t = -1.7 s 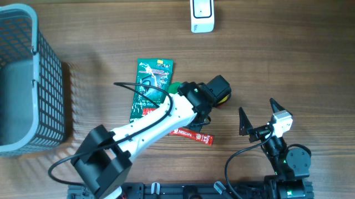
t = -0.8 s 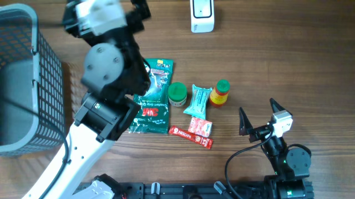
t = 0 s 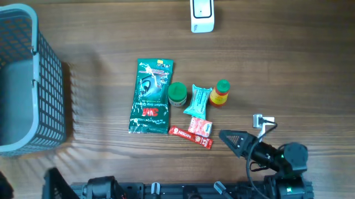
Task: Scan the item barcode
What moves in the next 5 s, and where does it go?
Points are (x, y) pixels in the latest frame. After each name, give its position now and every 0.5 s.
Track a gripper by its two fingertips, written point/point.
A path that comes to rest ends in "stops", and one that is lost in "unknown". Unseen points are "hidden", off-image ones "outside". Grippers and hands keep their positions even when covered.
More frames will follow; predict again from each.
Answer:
small jar with green lid: (177, 94) (177, 94) (177, 94) (177, 94) (177, 101) (176, 117) (192, 79) (202, 56) hidden hidden hidden
robot's left gripper: outside/(47, 161) (23, 152)/(72, 160) (32, 139)/(76, 144) (33, 139)/(76, 143) (36, 138)/(78, 144) (40, 127)/(69, 125) (99, 117)/(123, 111) (103, 133)/(127, 125) stops
robot's right gripper: (220, 133)/(221, 132) (187, 101)/(213, 108) (169, 82)/(195, 86) (166, 94)/(189, 99) (168, 99)/(185, 104) (165, 113)/(184, 119) (171, 112)/(190, 114) (191, 15)/(210, 18) outside/(211, 1) outside outside

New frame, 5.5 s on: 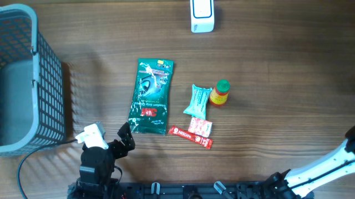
red sauce bottle with green cap: (220, 93) (220, 93) (220, 93) (221, 87) (220, 72) (216, 61) (219, 64) (219, 67) (220, 71) stops
robot's right gripper: outside (288, 44)/(299, 75) (209, 77)/(228, 92) (220, 86)/(230, 88) (215, 81)/(238, 73) (211, 48)/(236, 43) (216, 62)/(228, 58) (200, 77)/(212, 74) (213, 77)/(235, 74) (211, 77)/(236, 68) (218, 86)/(237, 78)

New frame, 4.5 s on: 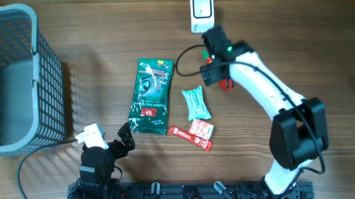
red sauce bottle with green cap: (220, 72) (219, 72) (204, 82) (191, 96) (200, 62) (209, 28) (215, 7) (202, 6) (226, 7) hidden hidden
robot's right gripper: (211, 77)/(236, 68) (218, 86)/(237, 78) (203, 96)/(216, 91) (196, 111)/(202, 106) (199, 91)/(210, 85) (225, 37)/(243, 33) outside (186, 3)/outside (213, 0)/outside outside (347, 44)/outside

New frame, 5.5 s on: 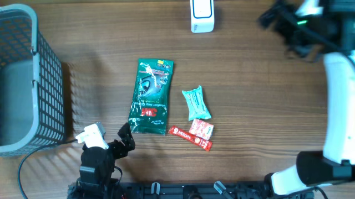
small teal packet: (196, 103) (196, 102) (196, 101) (195, 100) (195, 101) (173, 103) (178, 105) (191, 69) hidden hidden (341, 55)
robot's right gripper: (256, 22)/(282, 40) (180, 106)/(202, 100) (192, 106)/(205, 101) (180, 108)/(198, 99) (194, 102)/(198, 100) (170, 100)/(171, 100) (166, 99)/(166, 100) (190, 64)/(191, 64) (179, 7)/(181, 6) outside (330, 24)/(331, 24)

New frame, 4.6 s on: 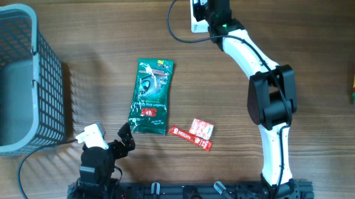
small teal packet: hidden (341, 55) (343, 65) stops
small pink and white pack: (201, 129) (201, 129) (201, 129) (201, 129) (201, 128) (186, 131) (192, 100) (197, 37) (207, 7) (258, 24) (332, 59)
robot's right gripper: outside (350, 43)/(351, 43) (327, 2)/(354, 20) (217, 107)/(244, 115) (206, 128)/(209, 129) (188, 130)/(189, 130) (195, 111)/(195, 111) (205, 31)/(206, 30) outside outside (330, 47)/(349, 64)

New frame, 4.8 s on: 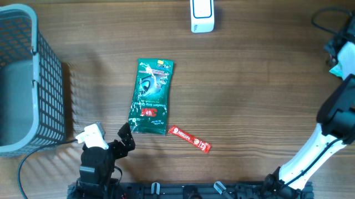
red Nescafe stick sachet: (190, 139) (190, 139) (190, 139) (190, 139) (185, 140) (179, 136) (185, 123) (202, 43) (203, 10) (292, 27) hidden
robot's right gripper: (343, 49)/(344, 50) (337, 4)/(352, 31) (182, 122)/(206, 113) (181, 140)/(197, 130) (186, 139)/(186, 139) (173, 132)/(173, 132) (179, 127)/(180, 128) (199, 37)/(200, 37) outside (297, 6)/(297, 6) (317, 10)/(338, 30)

